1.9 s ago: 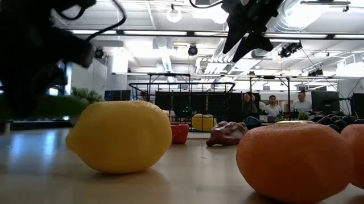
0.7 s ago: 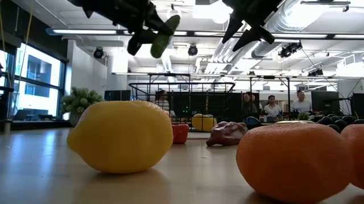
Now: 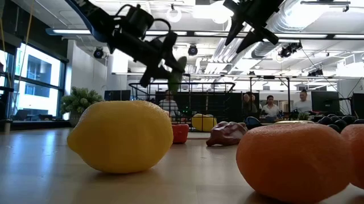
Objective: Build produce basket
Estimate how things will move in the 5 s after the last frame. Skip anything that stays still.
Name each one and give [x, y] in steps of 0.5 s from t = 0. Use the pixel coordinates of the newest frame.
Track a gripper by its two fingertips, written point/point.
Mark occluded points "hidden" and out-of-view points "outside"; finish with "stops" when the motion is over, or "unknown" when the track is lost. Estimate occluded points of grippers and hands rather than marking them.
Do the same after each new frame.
green cucumber: [177, 75] [177, 80] [185, 111] [191, 121] stops
robot's left gripper: [180, 79]/[184, 74] [179, 84]/[185, 78] [178, 86]/[186, 77] [182, 70]/[188, 62] [172, 41]/[176, 34] [156, 37]/[159, 31] [139, 42]/[143, 33] [123, 33]/[127, 18] [116, 30]/[119, 14] [115, 31]/[118, 15] [114, 35]/[118, 19]
robot's right gripper: [226, 46]/[235, 52] [226, 46]/[235, 53] [227, 48]/[237, 54] [234, 53]/[245, 59] [244, 51]/[256, 58] [249, 44]/[262, 53] [229, 41]/[237, 53] [213, 29]/[214, 41] [215, 37]/[204, 42] [225, 85]/[209, 84] [238, 120]/[220, 117]

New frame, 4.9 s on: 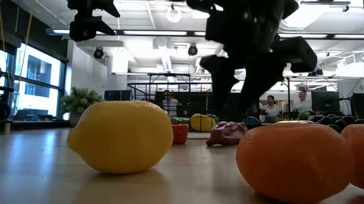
purple sweet potato: [227, 134] [235, 134] [242, 133] [233, 101] [219, 70] [188, 39] [181, 47] [180, 66] [179, 82] [178, 96] [183, 107]
robot's left gripper: [114, 34]/[118, 19] [115, 35]/[119, 20] [114, 36]/[118, 21] [118, 40]/[122, 29] [120, 40]/[121, 33] [120, 44]/[121, 38] [116, 54]/[119, 46] [117, 53]/[120, 47] [117, 55]/[119, 47] [117, 63]/[121, 56] [106, 67]/[109, 61]
robot's right gripper: [237, 114]/[218, 111] [243, 135]/[224, 130] [245, 142]/[239, 140] [240, 129]/[238, 129] [197, 62]/[198, 64] [171, 26]/[173, 28] [179, 40]/[181, 42] [178, 66]/[180, 68] [178, 76]/[180, 78] [177, 74]/[183, 81] [180, 65]/[186, 72]

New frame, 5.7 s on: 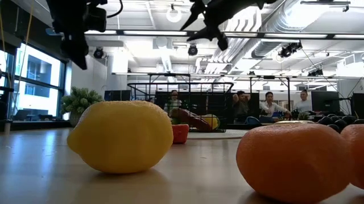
yellow lemon: hidden hidden hidden hidden hidden hidden hidden hidden [96, 60] [154, 50] [170, 41]
robot's left gripper: [85, 69]/[82, 46] [44, 61]/[29, 28] [14, 46]/outside outside outside outside outside outside [111, 75]/[110, 68] [162, 61]/[163, 54] [174, 49]/[177, 44]
robot's right gripper: [181, 30]/[186, 38] [190, 13]/[195, 22] [191, 4]/[196, 15] [193, 10]/[198, 20] [195, 13]/[200, 23] [196, 15]/[201, 25] [196, 16]/[202, 26] [197, 18]/[202, 27] [195, 20]/[201, 28] [195, 22]/[201, 30] [197, 24]/[203, 32]

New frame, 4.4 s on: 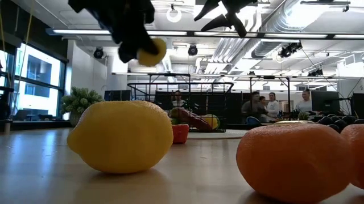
yellow lemon: [151, 52] [167, 43] [172, 34] [175, 31] [186, 43] [194, 74] [204, 107] [209, 114] [213, 121] stops
robot's left gripper: [156, 63]/[157, 55] [172, 52]/[175, 48] [176, 38]/[179, 34] [178, 30]/[181, 26] [190, 50]/[194, 45] [197, 77]/[201, 73] [200, 79]/[206, 73] [189, 67]/[195, 60] [167, 45]/[171, 37] [153, 44]/[158, 30] [147, 45]/[153, 29]
robot's right gripper: [195, 21]/[200, 30] [197, 24]/[202, 32] [200, 27]/[206, 33] [205, 30]/[211, 35] [205, 32]/[212, 37] [205, 33]/[212, 39] [206, 35]/[212, 40] [203, 32]/[209, 38] [197, 15]/[203, 24] [215, 25]/[223, 35] [255, 29]/[268, 44]

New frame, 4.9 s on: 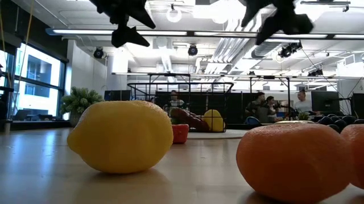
tan potato: hidden hidden hidden hidden hidden hidden hidden hidden hidden [276, 58] [224, 47]
robot's right gripper: [244, 28]/[257, 44] [298, 18]/[312, 37] outside outside outside outside outside outside [326, 59]/[349, 70] [267, 59]/[284, 69] [216, 49]/[229, 61]

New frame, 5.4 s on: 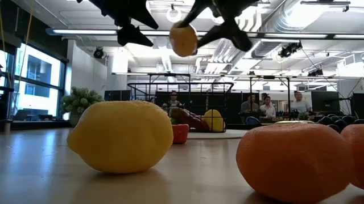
tan potato: [183, 39] [177, 31] [170, 24] [164, 20] [160, 30] [155, 40] [155, 66] [155, 88] [157, 93] [158, 93] [154, 97]
robot's left gripper: [153, 45]/[157, 29] [158, 37]/[160, 16] [164, 28]/[167, 5] [166, 24]/[171, 4] [168, 17]/[171, 6] [160, 34]/[164, 27] [158, 59]/[165, 55] [156, 82]/[164, 78] [156, 91]/[167, 86] [155, 91]/[167, 85] [152, 91]/[165, 86]
robot's right gripper: [180, 31]/[189, 44] [172, 29]/[180, 40] [167, 19]/[173, 29] [163, 14]/[168, 24] [162, 11]/[169, 26] [165, 19]/[175, 36] [173, 34]/[184, 47] [203, 47]/[214, 55] [220, 46]/[231, 53] [227, 54]/[238, 59] [230, 57]/[241, 61]

